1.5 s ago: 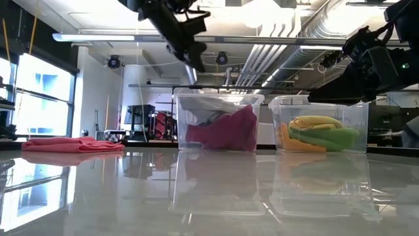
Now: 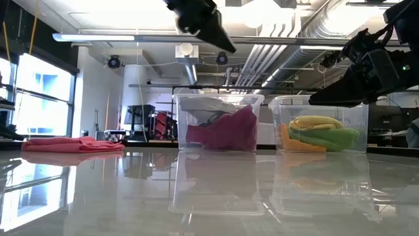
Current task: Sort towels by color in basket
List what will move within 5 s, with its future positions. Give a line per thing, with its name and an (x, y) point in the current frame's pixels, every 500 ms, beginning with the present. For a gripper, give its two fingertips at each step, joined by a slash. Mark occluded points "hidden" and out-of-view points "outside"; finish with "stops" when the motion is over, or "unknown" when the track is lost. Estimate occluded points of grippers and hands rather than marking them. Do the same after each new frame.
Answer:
dark green towel: hidden hidden hidden hidden hidden hidden (74, 132) (97, 126) (63, 137) (49, 138) (45, 151)
robot's left gripper: (235, 51)/(235, 51) (160, 79)/(160, 79) (67, 111)/(67, 111) outside outside outside (133, 85)/(133, 85) (126, 90)/(126, 91) (96, 130)/(87, 135) (100, 106)/(84, 105) (68, 151)/(40, 151)

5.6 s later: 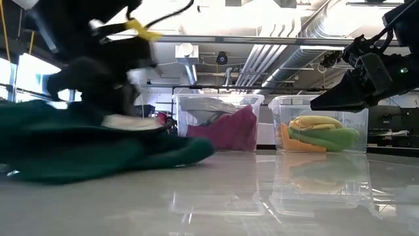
dark green towel: (88, 144) (177, 75) (221, 62) (217, 93) (219, 93) (218, 96) (212, 109) stops
robot's left gripper: (142, 144)/(141, 144) (229, 33)/(230, 33) (217, 49)/(218, 49) (220, 93)/(221, 94) (224, 64)/(227, 65) (219, 96)/(223, 96) (220, 113)/(224, 114) (216, 71)/(219, 71) (208, 95)/(211, 92) (217, 75)/(222, 71) (213, 81)/(217, 78)
robot's right gripper: (311, 104)/(311, 107) (311, 103)/(311, 107) (310, 103)/(311, 107) (312, 108)/(313, 111) (312, 108)/(313, 111) (312, 108)/(313, 111) (312, 109)/(313, 111) (312, 109)/(313, 112) (311, 105)/(311, 108) (309, 98)/(308, 100) (313, 68)/(308, 72)

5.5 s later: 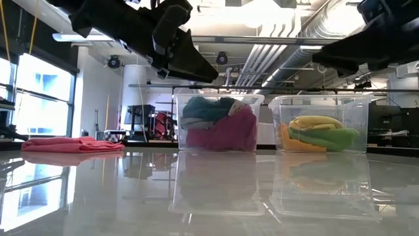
robot's right gripper: (322, 51)/(313, 58) (326, 22)/(313, 30) (358, 2)/(337, 17) outside/(383, 28) outside outside outside outside outside outside outside

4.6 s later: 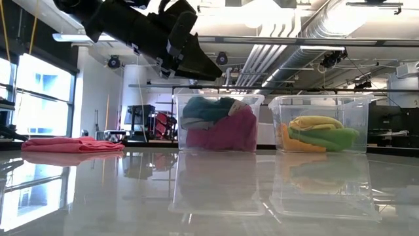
light blue towel: hidden (404, 132) (377, 132) (353, 137) (323, 108) (292, 59) (304, 31) (307, 40) (309, 79) (313, 102) (316, 111)
robot's left gripper: (216, 78)/(221, 74) (216, 76)/(221, 73) (216, 76)/(221, 72) (216, 80)/(221, 76) (222, 101)/(227, 99) (225, 101)/(230, 98) stops
robot's right gripper: outside outside (350, 117)/(349, 117) (327, 122)/(327, 122) (304, 78)/(304, 79) (292, 11)/(292, 11) outside (308, 8)/(309, 8) (301, 67)/(301, 67) (302, 93)/(302, 93) (313, 102)/(316, 102)

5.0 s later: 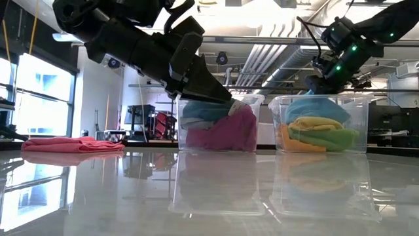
robot's left gripper: (225, 100)/(230, 97) (225, 101)/(230, 98) (228, 95)/(233, 93) (228, 96)/(233, 93) (228, 96)/(232, 94) (228, 96)/(232, 94) (228, 95)/(232, 93) (230, 90)/(234, 87) (228, 73)/(232, 69) (204, 63)/(205, 60) (178, 76)/(178, 73)
robot's right gripper: (313, 102)/(316, 102) (317, 95)/(324, 95) (313, 86)/(321, 85) (311, 116)/(316, 115) (313, 104)/(318, 103) (301, 67)/(305, 71) (296, 65)/(292, 74) (314, 63)/(305, 73) (322, 62)/(312, 73) (319, 65)/(306, 75) (312, 73)/(300, 82)

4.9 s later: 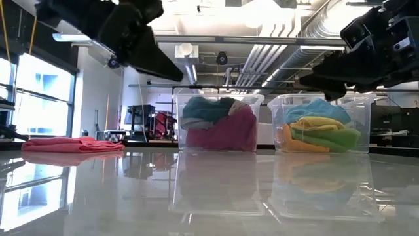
pink towel: (72, 145) (72, 145) (72, 145) (72, 145) (72, 145) (72, 145) (72, 145) (73, 145) (84, 146) (95, 146) (101, 145)
robot's left gripper: (183, 79)/(183, 77) (143, 92)/(143, 88) (105, 124)/(107, 124) (101, 125)/(105, 127) (88, 122)/(98, 125) (82, 122)/(99, 127) (78, 123)/(98, 128) (71, 135)/(92, 142) (81, 153)/(102, 156) (95, 151)/(111, 154) (102, 152)/(112, 154)
robot's right gripper: (313, 72)/(301, 81) (308, 74)/(296, 83) (300, 77)/(290, 86) (295, 82)/(286, 89) (293, 86)/(284, 93) stops

